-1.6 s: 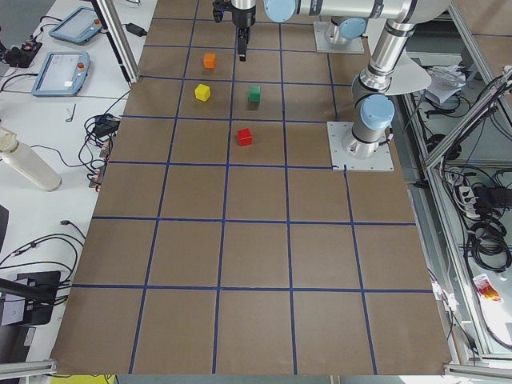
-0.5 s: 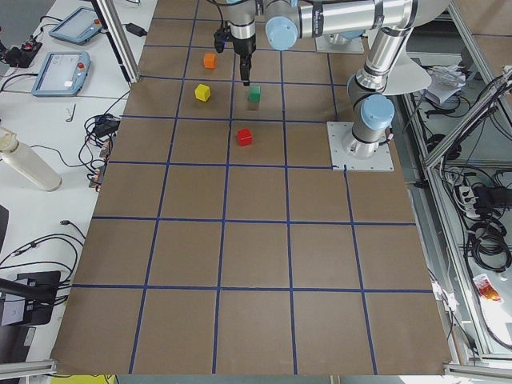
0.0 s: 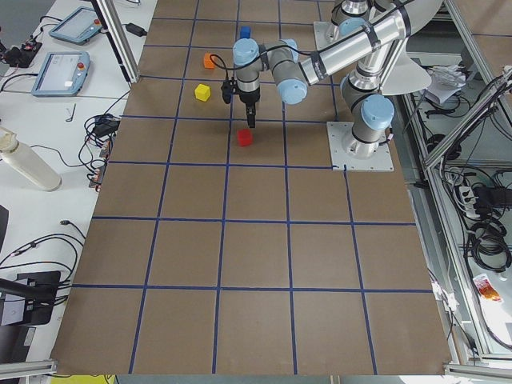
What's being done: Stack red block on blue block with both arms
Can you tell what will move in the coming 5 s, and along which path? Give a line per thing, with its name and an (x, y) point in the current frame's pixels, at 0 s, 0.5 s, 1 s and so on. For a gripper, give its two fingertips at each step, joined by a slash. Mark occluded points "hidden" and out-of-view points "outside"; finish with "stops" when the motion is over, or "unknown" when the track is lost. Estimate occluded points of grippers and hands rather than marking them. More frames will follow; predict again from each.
red block: (244, 137) (244, 137) (244, 136) (240, 133) (237, 126) (237, 102) (236, 78) (237, 62) (243, 65) (247, 67) (247, 68)
robot's left gripper: (253, 128)/(252, 111) (254, 141)/(251, 124) (250, 143)/(246, 127) (246, 142)/(243, 130) (235, 127)/(235, 118) (229, 86)/(231, 77) (231, 70)/(233, 62) (238, 67)/(238, 60) (244, 69)/(245, 63) (248, 71)/(248, 63) (246, 67)/(247, 56)

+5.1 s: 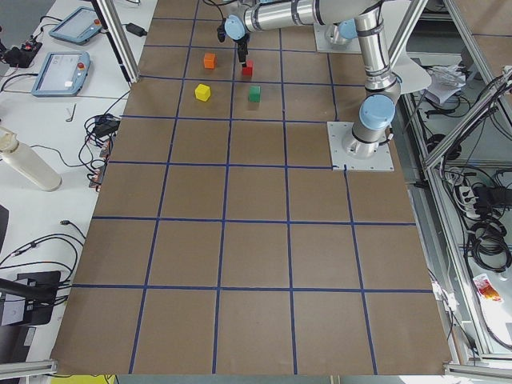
robot's left gripper: (244, 67)/(245, 55) (236, 67)/(235, 54) (244, 69)/(244, 54) (248, 76)/(248, 59) (249, 65)/(250, 48) stops
robot's right gripper: outside outside outside outside outside (246, 0)/outside (243, 35)/(245, 24) (241, 58)/(243, 46) (245, 68)/(247, 55) (249, 71)/(250, 58) (249, 71)/(250, 61)

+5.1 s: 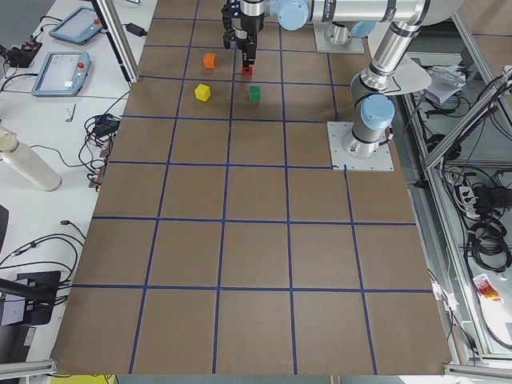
red block: (247, 68) (246, 51) (244, 34) hidden hidden hidden hidden hidden hidden hidden hidden
robot's right gripper: (248, 70)/(249, 62) (244, 61)/(244, 53) (245, 35)/(245, 28) (247, 23)/(247, 16) (246, 20)/(247, 13) (244, 22)/(244, 15) (244, 23)/(244, 17) stops

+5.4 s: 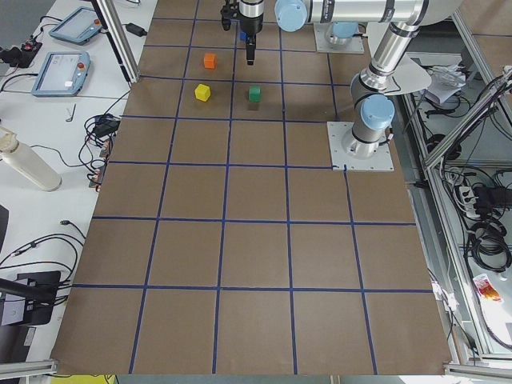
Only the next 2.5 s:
robot's right gripper: (246, 26)/(247, 20) (245, 25)/(245, 16) (240, 8)/outside outside outside outside

